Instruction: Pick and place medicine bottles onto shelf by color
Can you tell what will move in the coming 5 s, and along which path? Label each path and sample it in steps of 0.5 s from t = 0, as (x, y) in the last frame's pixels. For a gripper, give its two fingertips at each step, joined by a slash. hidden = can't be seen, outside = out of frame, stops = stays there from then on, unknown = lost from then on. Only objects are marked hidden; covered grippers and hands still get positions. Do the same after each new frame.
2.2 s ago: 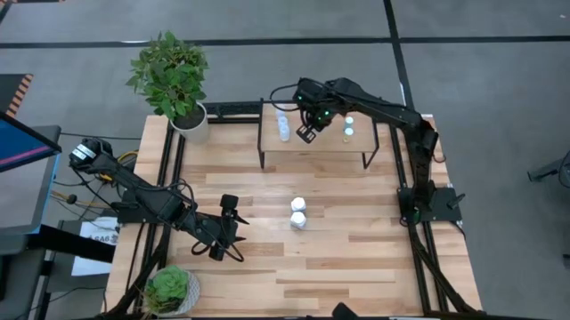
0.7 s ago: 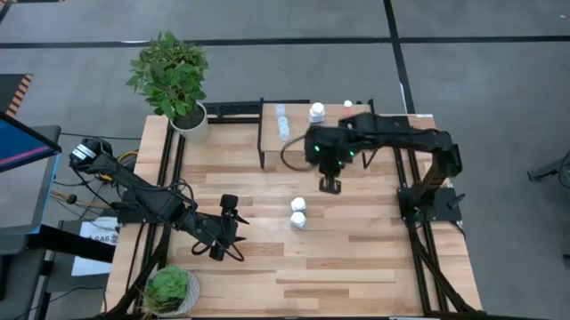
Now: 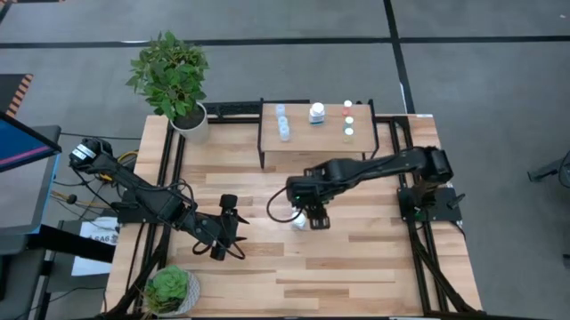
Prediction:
white medicine bottle with blue label: (298, 207) hidden hidden hidden hidden hidden (298, 193) (304, 163) (311, 137) (316, 127) (317, 125)
robot's right gripper: (310, 212)/(308, 196) (302, 213)/(300, 198) (303, 210)/(301, 195) (299, 209)/(297, 195) (298, 210)/(296, 196) (301, 206)/(300, 198) (303, 202)/(301, 192) (304, 166)/(303, 156) (313, 132)/(314, 123) (317, 128)/(317, 118) (318, 126)/(318, 117)

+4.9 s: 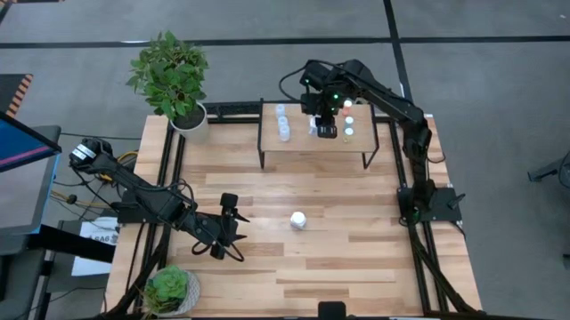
robot's right gripper: (318, 126)/(317, 117) (318, 127)/(318, 118) (318, 127)/(319, 118) (318, 129)/(318, 115) (319, 128)/(318, 113) (315, 127)/(314, 111) (330, 143)/(331, 126) (354, 158)/(354, 139) (354, 163)/(353, 145) (359, 180)/(360, 164) (342, 194)/(343, 179)

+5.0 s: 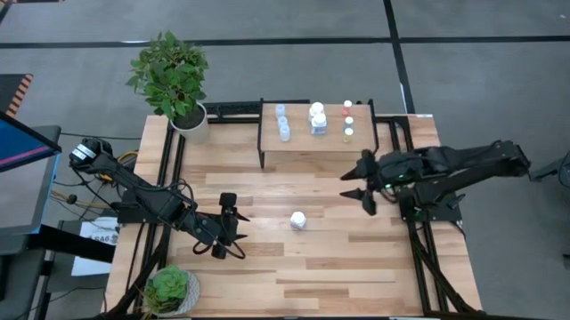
robot's left gripper: (250, 221)/(248, 234) (254, 219)/(253, 233) (260, 206)/(261, 219) (260, 204)/(261, 217) (260, 209)/(260, 222) stops
robot's right gripper: (342, 194)/(343, 179) (319, 207)/(319, 191) (318, 215)/(317, 199) (311, 216)/(310, 200) (297, 221)/(297, 206) (294, 225)/(294, 209) (296, 224)/(296, 209) (296, 225)/(296, 210) (296, 227)/(296, 212) (297, 225)/(296, 213) (298, 203)/(298, 193)

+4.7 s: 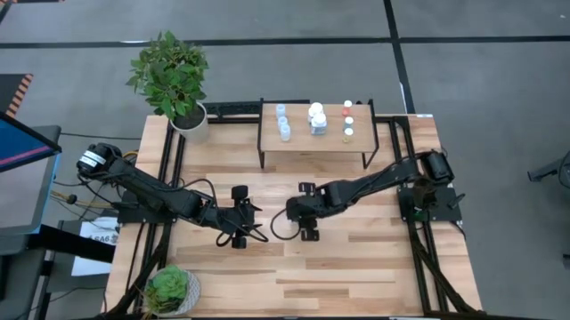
white medicine bottle with blue label: hidden hidden (325, 143) (320, 140) (318, 136) stops
robot's right gripper: (296, 221)/(296, 211) (300, 183)/(300, 173) (326, 146)/(327, 136) (321, 142)/(322, 133) (318, 139)/(319, 129) (319, 137)/(321, 125) (319, 137)/(321, 125) (320, 133)/(322, 120) (332, 119)/(336, 107) (329, 116)/(332, 107) (325, 120)/(327, 111)

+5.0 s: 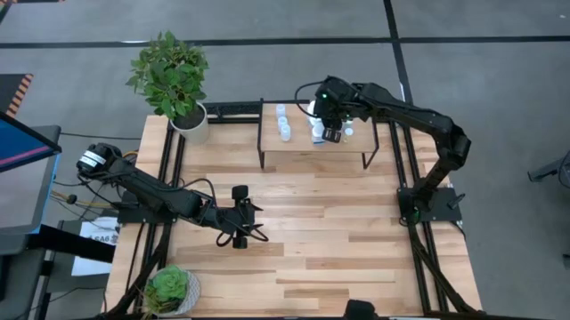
robot's left gripper: (263, 211)/(263, 223) (263, 211)/(263, 223) (263, 211)/(263, 223) (261, 209)/(260, 222) (241, 195)/(240, 208) (238, 180)/(239, 193) (227, 165)/(230, 176) (220, 166)/(222, 178) (219, 169)/(221, 181) (221, 171)/(223, 182) (223, 172)/(224, 184)
robot's right gripper: (325, 120)/(327, 111) (329, 132)/(331, 123) (324, 133)/(326, 124) (338, 145)/(339, 135) (364, 174)/(363, 164) (362, 193)/(360, 182) (353, 188)/(352, 177) (349, 192)/(348, 181) (349, 192)/(348, 182) (347, 194)/(347, 184) (346, 196)/(346, 190)

